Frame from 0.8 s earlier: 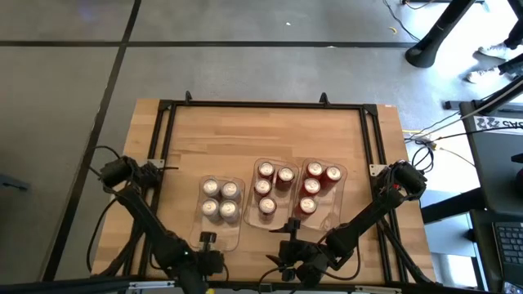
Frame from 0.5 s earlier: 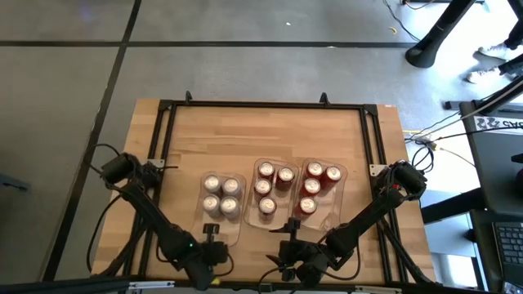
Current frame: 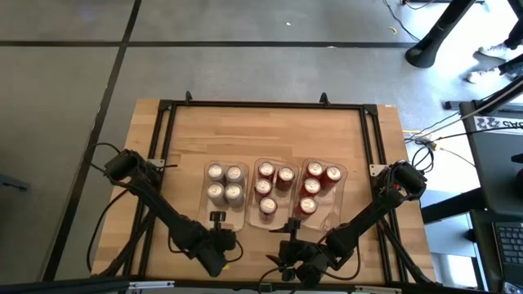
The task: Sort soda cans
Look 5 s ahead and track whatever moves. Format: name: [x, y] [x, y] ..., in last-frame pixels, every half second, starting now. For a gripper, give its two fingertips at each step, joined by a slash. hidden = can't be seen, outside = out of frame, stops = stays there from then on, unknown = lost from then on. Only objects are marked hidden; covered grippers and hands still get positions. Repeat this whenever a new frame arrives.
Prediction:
clear tray of silver cans: [223, 196] [226, 189] [226, 189] [226, 189] [226, 188] [230, 187] [230, 187] [234, 186] stops
clear tray of dark red cans: [271, 194] [273, 194] [273, 194] [273, 194] [274, 194] [278, 194] stops
silver soda can: [217, 176] [218, 168] [218, 168] [218, 168] [219, 168] [221, 167] [221, 167] [225, 167] stops
silver soda can: [235, 177] [236, 169] [236, 169] [236, 169] [237, 169] [239, 167] [239, 167] [243, 166] stops
silver soda can: [217, 194] [218, 186] [218, 186] [218, 186] [219, 186] [223, 185] [223, 185] [227, 185] stops
silver soda can: [235, 195] [236, 187] [236, 187] [236, 187] [237, 187] [240, 185] [240, 185] [244, 184] stops
dark red soda can: [267, 209] [270, 209] [270, 209] [270, 209] [270, 209] [275, 209] [275, 209] [278, 209] stops
red soda can: [305, 209] [307, 209] [307, 209] [307, 209] [308, 209] [314, 208] stops
robot's left gripper: [230, 238]/[230, 238] [238, 231]/[238, 231] [222, 228]/[222, 228] [189, 197]/[189, 197] [200, 198]/[200, 198] [211, 198]/[211, 198] [203, 181]/[203, 181] [215, 177]/[215, 177] [214, 176]/[214, 176] [213, 184]/[213, 184] [214, 177]/[214, 177]
robot's right gripper: [267, 255]/[270, 232] [267, 254]/[270, 231] [268, 254]/[271, 231] [268, 254]/[271, 231] [268, 254]/[271, 231] [268, 254]/[271, 231] [268, 254]/[271, 231] [268, 254]/[271, 231] [268, 253]/[271, 230] [268, 248]/[270, 224] [267, 205]/[267, 182]

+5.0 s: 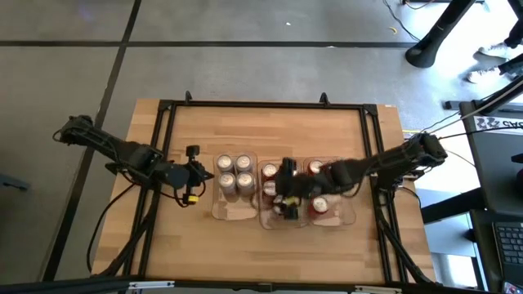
robot's left gripper: [214, 177]/[214, 177] [218, 168]/[218, 168] [222, 163]/[222, 163] [214, 160]/[214, 160] [206, 160]/[206, 160] [207, 165]/[207, 165] stops
robot's right gripper: [267, 205]/[267, 182] [287, 179]/[286, 158] [314, 174]/[311, 154] [335, 171]/[333, 151] [335, 172]/[334, 152] [330, 175]/[328, 156] stops

